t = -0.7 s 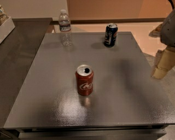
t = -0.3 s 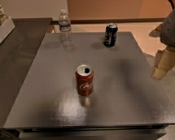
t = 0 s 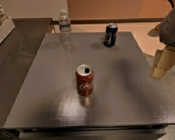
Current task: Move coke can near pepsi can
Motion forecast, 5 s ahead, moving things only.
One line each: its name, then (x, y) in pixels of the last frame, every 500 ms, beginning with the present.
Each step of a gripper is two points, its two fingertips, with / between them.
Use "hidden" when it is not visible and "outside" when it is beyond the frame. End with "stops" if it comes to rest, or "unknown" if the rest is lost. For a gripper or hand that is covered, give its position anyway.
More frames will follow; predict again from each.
red coke can: (85, 80) (85, 80) (85, 80) (85, 80) (85, 80) (85, 80) (84, 81) (85, 81) (96, 72) (110, 60) (116, 51)
robot gripper: (153, 77)/(149, 34) (138, 84)/(137, 39) (123, 89)/(125, 43) (108, 92)/(113, 48) (97, 96)/(102, 52) (88, 100)/(92, 56) (82, 95)/(85, 64) (80, 86)/(82, 69) (90, 75)/(94, 60) (104, 62)/(109, 49) (111, 52)/(116, 40)

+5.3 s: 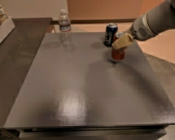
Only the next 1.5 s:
red coke can: (119, 46) (118, 45) (117, 44) (116, 43)
robot gripper: (114, 46)/(119, 36) (113, 44)/(118, 35) (111, 43)/(116, 33) (110, 42)/(115, 33)

